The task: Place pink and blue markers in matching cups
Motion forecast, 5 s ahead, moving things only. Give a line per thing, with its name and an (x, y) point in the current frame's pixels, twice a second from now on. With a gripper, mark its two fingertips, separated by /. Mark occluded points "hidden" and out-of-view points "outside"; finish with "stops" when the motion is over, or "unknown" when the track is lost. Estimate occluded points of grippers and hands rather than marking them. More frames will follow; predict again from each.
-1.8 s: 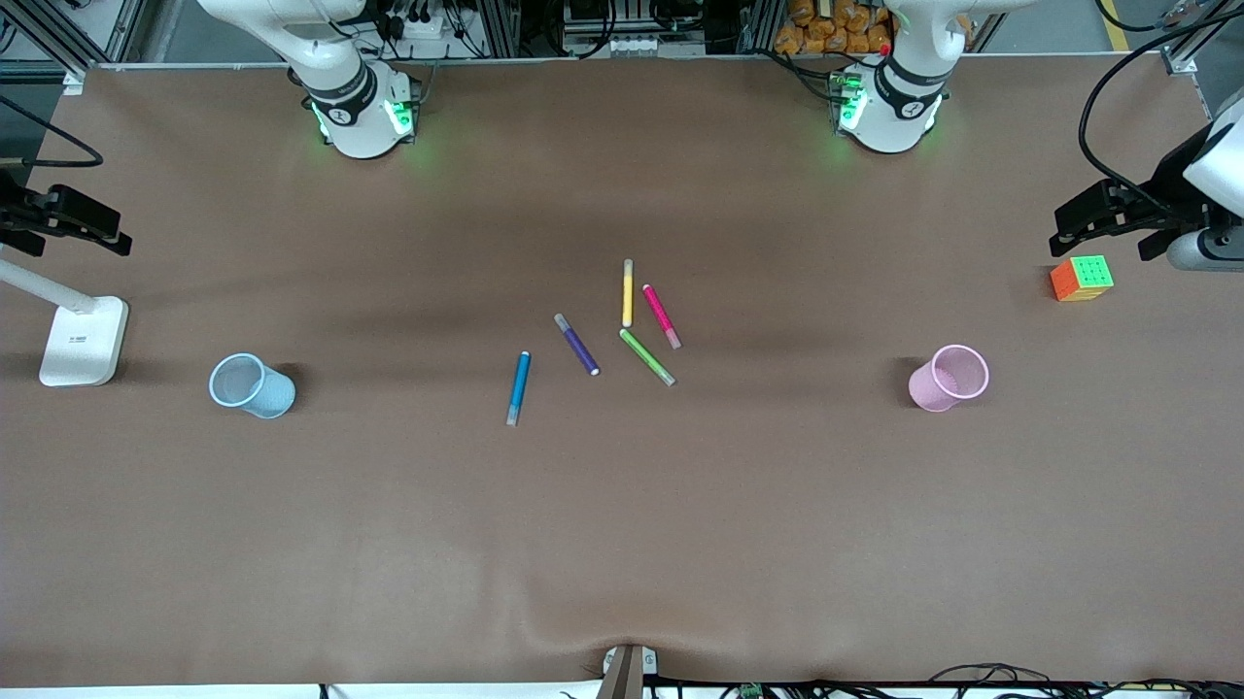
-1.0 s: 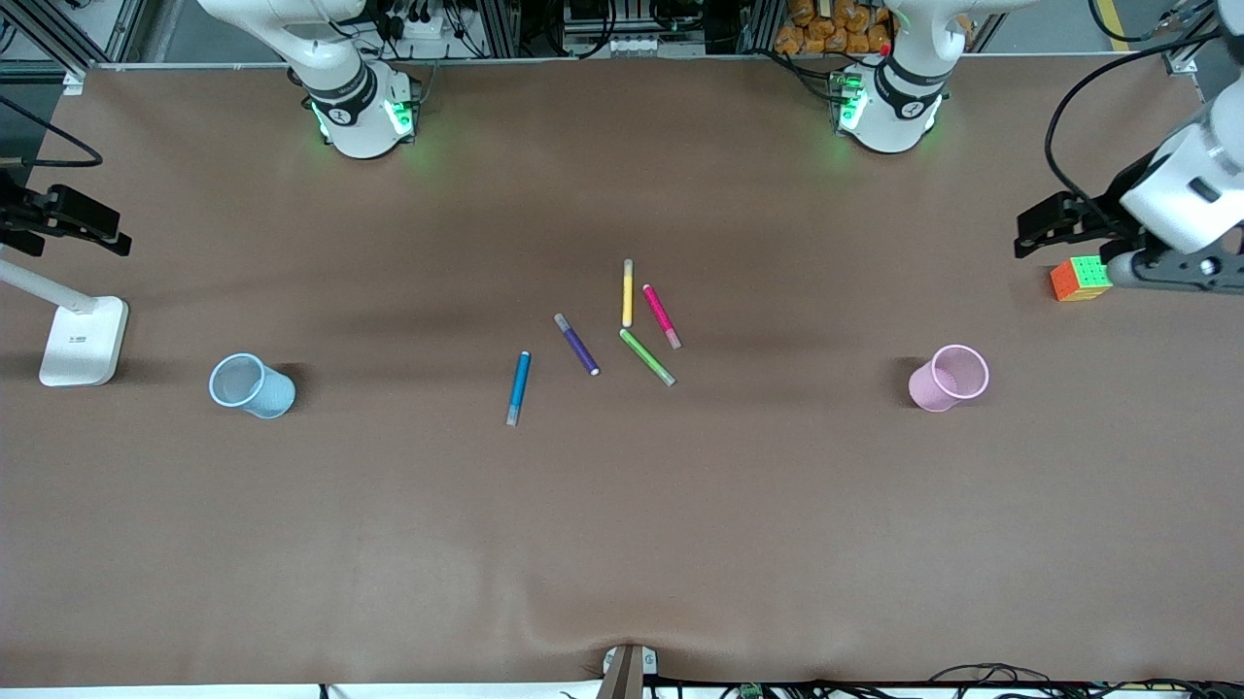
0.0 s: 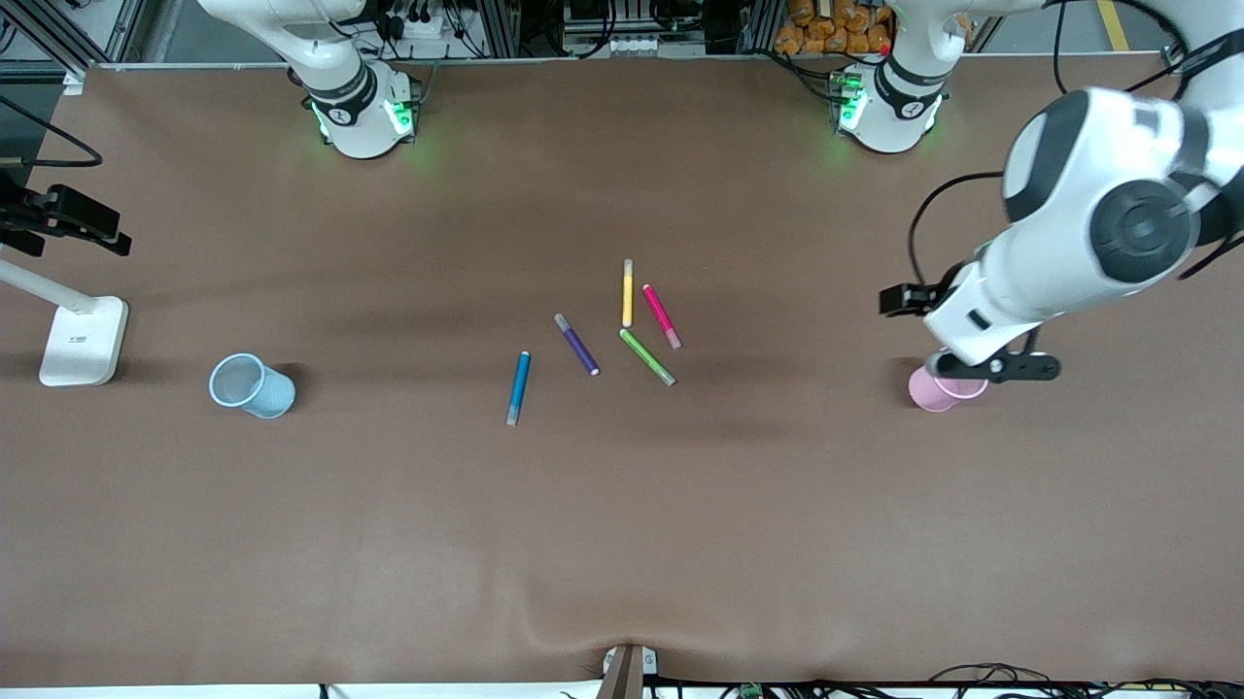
pink marker: (661, 317) (661, 317) (661, 317) (661, 317) (661, 317) (661, 317) (661, 317) (661, 317) (661, 317) (667, 321) (729, 337)
robot's left gripper: (893, 312)/(962, 312) (829, 337)/(891, 331) (759, 344)/(815, 331) (707, 355)/(756, 335) (679, 352)/(724, 332) (668, 350)/(708, 332) (661, 344)/(692, 330) (661, 344)/(689, 331) (662, 340)/(673, 335) (670, 342)/(678, 338) (722, 353)/(731, 349)

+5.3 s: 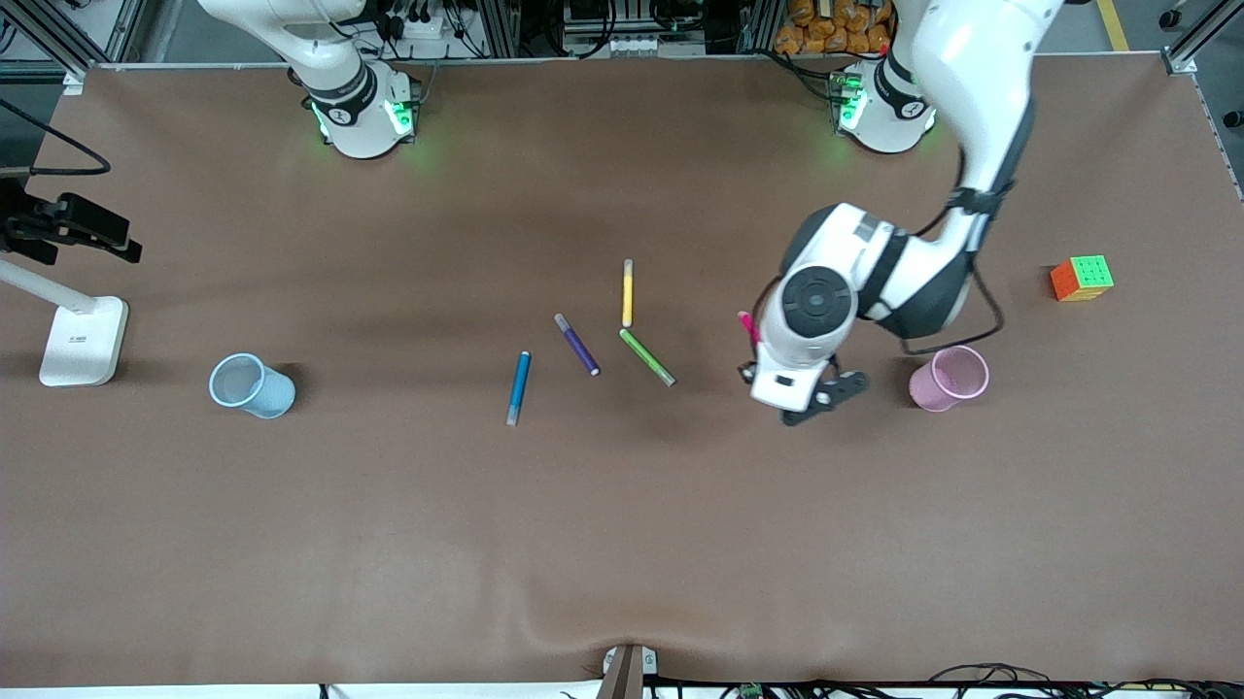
pink marker: (760, 346) (851, 368) (941, 390) (975, 397) (963, 390) (955, 385) stops
robot's left gripper: (773, 368)/(782, 364) (886, 407)/(896, 402) (978, 419)/(990, 417) (987, 422)/(999, 421) (964, 410)/(975, 409) (962, 402)/(974, 400) (951, 408)/(1007, 402) (953, 427)/(1019, 421) (956, 443)/(1028, 435) (969, 459)/(1045, 460) (978, 423)/(1052, 418)
robot's right gripper: (58, 257)/(136, 255) (74, 264)/(150, 261) (221, 338)/(286, 328) (332, 400)/(393, 389) (451, 424)/(506, 421) (478, 429)/(529, 425) (485, 423)/(535, 419) (485, 417)/(535, 413) (497, 415)/(525, 412) (502, 415)/(511, 414) (425, 457)/(434, 451)

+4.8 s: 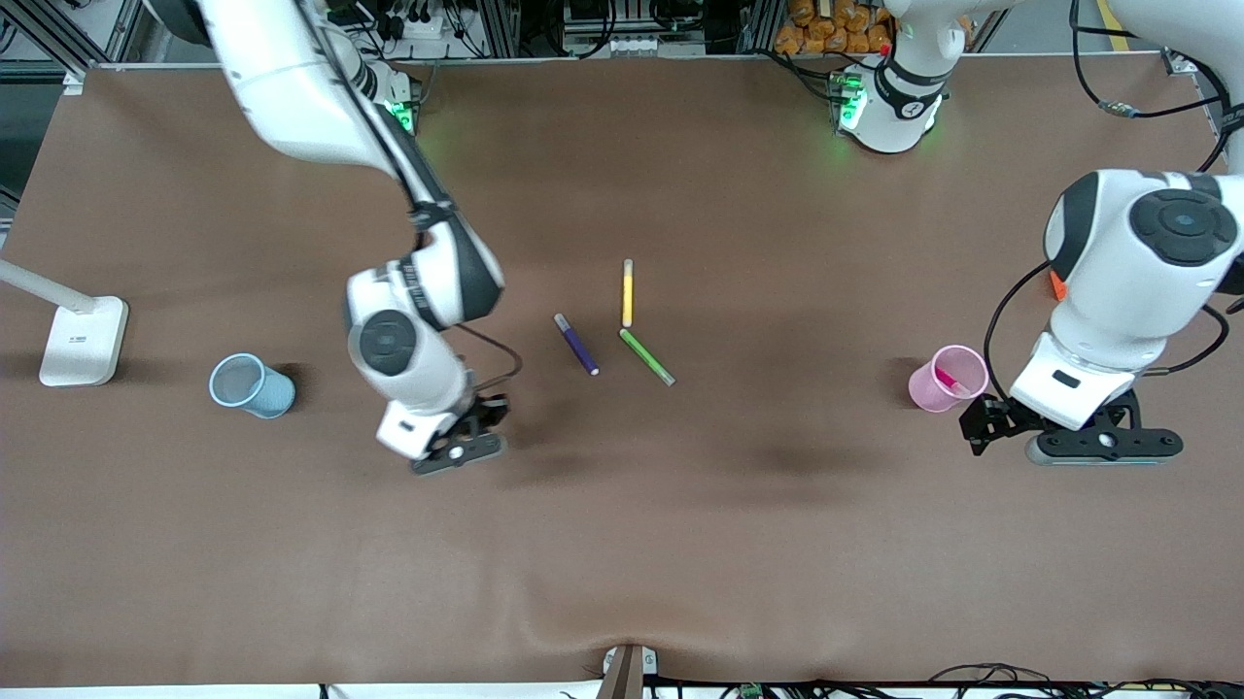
blue marker: hidden hidden (274, 429) (238, 409) (224, 395) (228, 387) (232, 381) (237, 384) (247, 389) stops
robot's left gripper: (981, 451)/(1056, 449) (973, 380)/(1047, 375) (972, 297)/(1050, 301) (994, 232)/(1072, 238) (1006, 195)/(1086, 201) (1065, 214)/(1146, 216) (1065, 215)/(1145, 217) (1058, 215)/(1139, 217) (1043, 215)/(1124, 217) (1046, 224)/(1127, 227) (1048, 226)/(1129, 228)
robot's right gripper: (475, 434)/(484, 431) (402, 465)/(411, 458) (324, 450)/(331, 440) (257, 424)/(260, 413) (230, 398)/(232, 387) (237, 386)/(238, 376) (235, 380)/(236, 370) (237, 379)/(239, 369) (236, 389)/(239, 358) (210, 397)/(219, 336) (176, 391)/(204, 331)

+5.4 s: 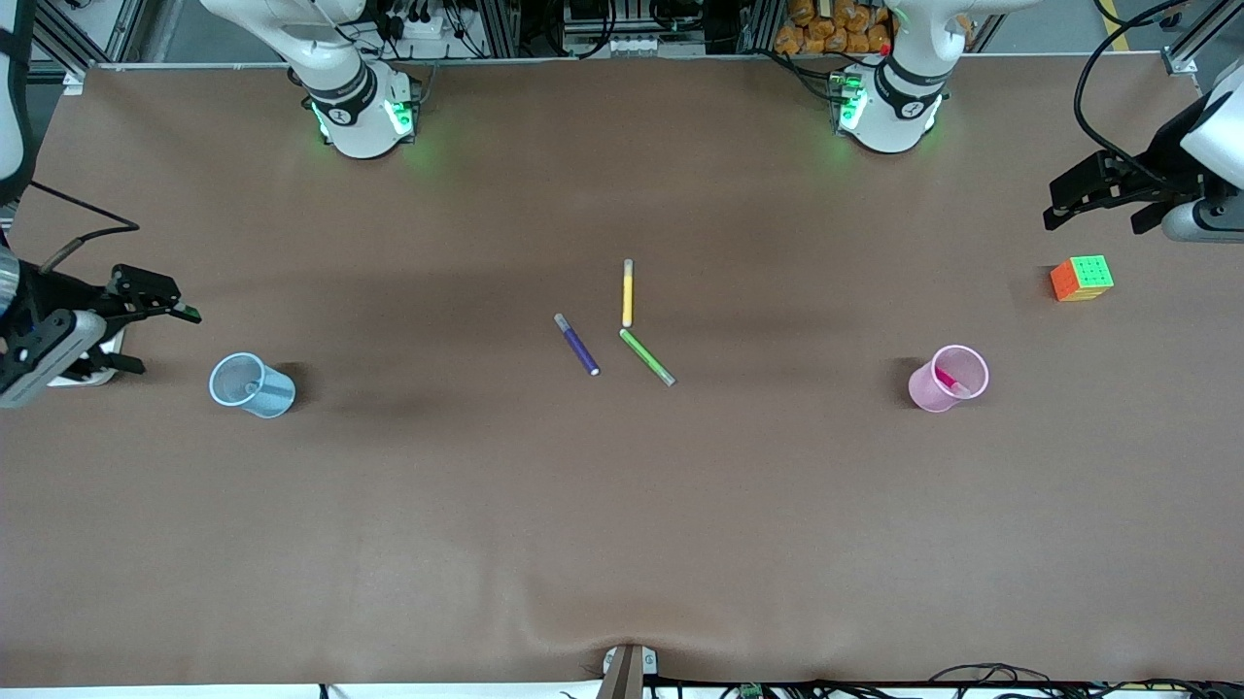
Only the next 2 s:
robot's right gripper: (145, 366)/(197, 319) (106, 328)/(172, 306) (60, 265)/(131, 262) (30, 227)/(105, 233) (21, 225)/(99, 231)

